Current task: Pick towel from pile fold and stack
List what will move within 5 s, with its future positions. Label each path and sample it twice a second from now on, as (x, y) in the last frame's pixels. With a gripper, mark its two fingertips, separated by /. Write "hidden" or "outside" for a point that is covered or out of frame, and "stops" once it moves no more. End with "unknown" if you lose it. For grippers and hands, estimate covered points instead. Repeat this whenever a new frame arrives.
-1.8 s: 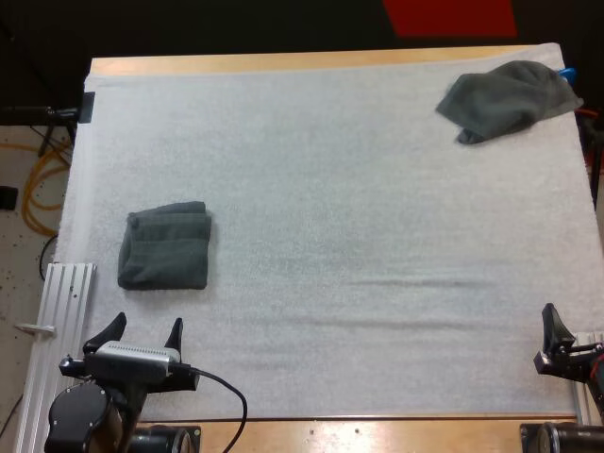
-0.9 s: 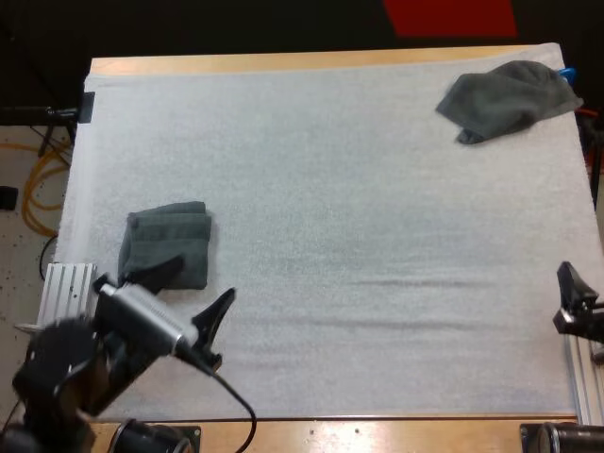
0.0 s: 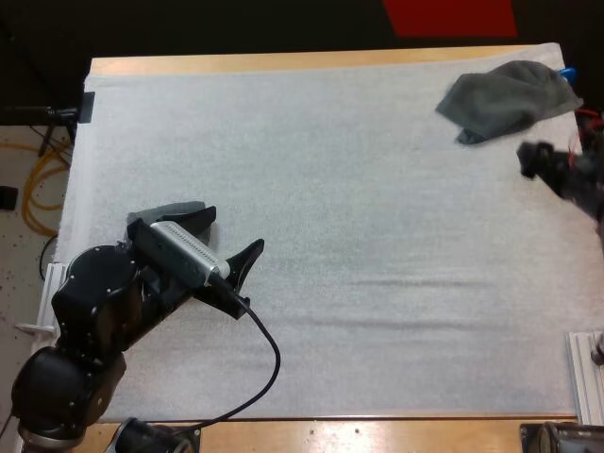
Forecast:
dark grey towel: (508, 100) (508, 100) (508, 100) (510, 96) (519, 76) (545, 56) (552, 166) (465, 223) (405, 242) (394, 244) (394, 244)
robot's left gripper: (218, 217)/(261, 243) (220, 218)/(262, 244) (220, 218)/(262, 244) (220, 218)/(262, 244) (225, 222)/(265, 247) (225, 222)/(265, 247) (225, 229)/(265, 253) (224, 247)/(264, 269) (231, 254)/(269, 278) (231, 254)/(269, 278) (214, 268)/(255, 285)
robot's right gripper: (525, 152)/(578, 155) (510, 106)/(549, 124) (507, 108)/(519, 116) (535, 79)/(536, 79) (545, 49)/(546, 49) outside (580, 121)/(581, 121) (456, 207)/(456, 207) (355, 207)/(378, 197) (370, 216)/(412, 195) (426, 264)/(473, 240)

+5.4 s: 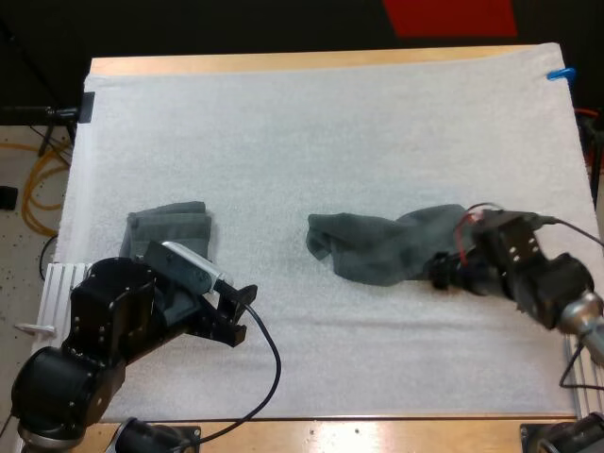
dark grey towel: (394, 244) (394, 244) (395, 246) (419, 199) (423, 193) (407, 225) (407, 251) (407, 291) (407, 319) (409, 337) (411, 341)
robot's left gripper: (214, 270)/(255, 287) (215, 278)/(255, 295) (215, 278)/(255, 295) (215, 278)/(255, 295) (215, 277)/(256, 294) (221, 273)/(260, 291) (221, 273)/(261, 292) (221, 272)/(261, 291) (224, 269)/(263, 287) stops
robot's right gripper: (435, 269)/(481, 257) (450, 270)/(485, 259) (454, 269)/(470, 264) (437, 191)/(438, 191) (435, 248)/(435, 248) (425, 162)/(425, 162) (439, 275)/(439, 275) (455, 344)/(456, 344) (453, 370)/(453, 370) (472, 391)/(472, 391) (478, 366)/(498, 357)

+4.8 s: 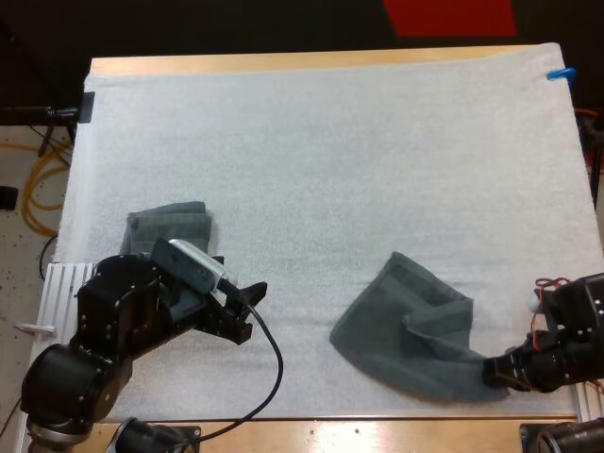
dark grey towel: (412, 336) (411, 349) (411, 349) (410, 348) (410, 346) (412, 327) (426, 284) (426, 297) stops
robot's left gripper: (225, 266)/(264, 284) (225, 266)/(264, 284) (225, 266)/(264, 284) (232, 274)/(269, 292) (231, 279)/(268, 296) (231, 279)/(268, 296) (233, 270)/(270, 288) (274, 238)/(307, 251) (336, 230)/(365, 239) (380, 232)/(410, 241) (390, 265)/(419, 274)
robot's right gripper: (487, 374)/(489, 373) (472, 328)/(513, 308) (435, 258)/(469, 236) (402, 264)/(418, 231) (400, 270)/(409, 245) (411, 225)/(411, 224) (478, 183)/(478, 183) (507, 242)/(507, 241) (511, 244)/(511, 243) (512, 249)/(512, 249) (514, 250)/(515, 249)

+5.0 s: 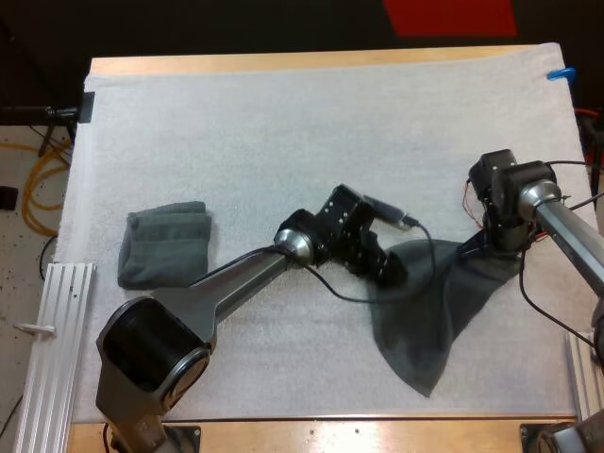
dark grey towel: (430, 298) (432, 298) (436, 210) (373, 276) (377, 326) (358, 285) (348, 254) (343, 246) (343, 252) stops
robot's left gripper: (390, 265)/(419, 274) (399, 267)/(399, 267) (377, 186)/(377, 187) (322, 232)/(322, 232) (319, 291)/(319, 292) (300, 224)/(301, 224) (308, 182)/(308, 182) (299, 166)/(305, 169) (236, 103)/(264, 111) (158, 110)/(196, 114) (217, 238)/(245, 253)
robot's right gripper: (514, 250)/(515, 249) (513, 233)/(514, 233) (502, 181)/(503, 181) (474, 240)/(475, 239) (477, 296)/(478, 295) (440, 219)/(440, 219) (430, 185)/(430, 184) (419, 180)/(432, 172) (420, 144)/(465, 117) (452, 161)/(509, 135) (485, 231)/(544, 208)

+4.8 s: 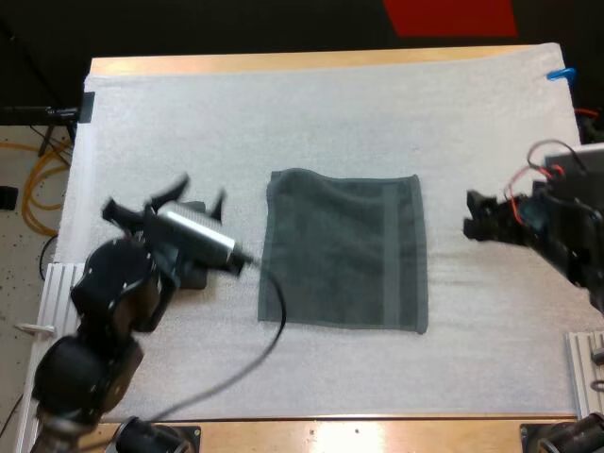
dark grey towel: (343, 252) (343, 252) (343, 252) (343, 252) (343, 252) (344, 252) (346, 253) (348, 253) (349, 248) (349, 243) (349, 240)
robot's left gripper: (190, 181)/(225, 193) (228, 288)/(253, 303) (234, 307)/(258, 319) (235, 307)/(259, 319) (242, 299)/(266, 310) (259, 300)/(298, 300) (279, 307)/(314, 301) (305, 315)/(306, 315) (300, 311)/(300, 311) (297, 247)/(297, 247) (300, 232)/(302, 231)
robot's right gripper: (472, 199)/(532, 175) (473, 278)/(526, 257) (428, 325)/(469, 324) (391, 308)/(422, 315) (409, 316)/(411, 316) (413, 316)/(414, 316) (414, 317)/(415, 317) (417, 319)/(418, 319) (428, 306)/(429, 306) (410, 250)/(411, 250) (411, 245)/(412, 245)

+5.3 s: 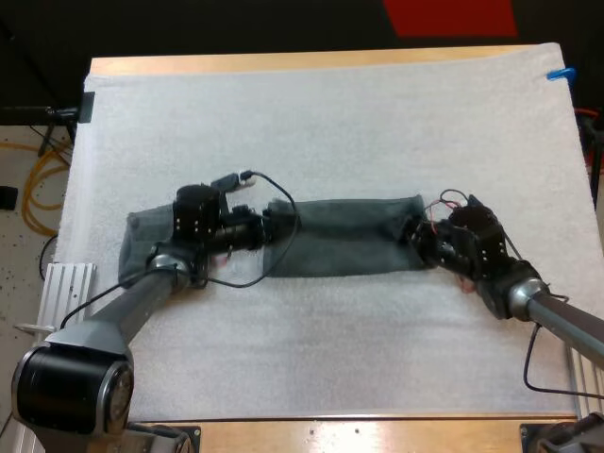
dark grey towel: (348, 238) (348, 237) (348, 237) (348, 237) (348, 237) (372, 236) (418, 235) (413, 235) (401, 236) stops
robot's left gripper: (295, 221)/(307, 214) (289, 172)/(305, 173) (257, 213)/(290, 218) (256, 222)/(289, 226) (257, 223)/(289, 226) (258, 223)/(290, 227) (257, 232)/(289, 234) stops
robot's right gripper: (391, 225)/(417, 230) (395, 187)/(431, 177) (436, 228)/(477, 215) (451, 214)/(485, 215) (407, 218)/(432, 220) (420, 231)/(423, 231) (508, 207)/(509, 206) (408, 227)/(408, 227) (379, 224)/(388, 224) (335, 234)/(369, 230) (351, 216)/(390, 193)

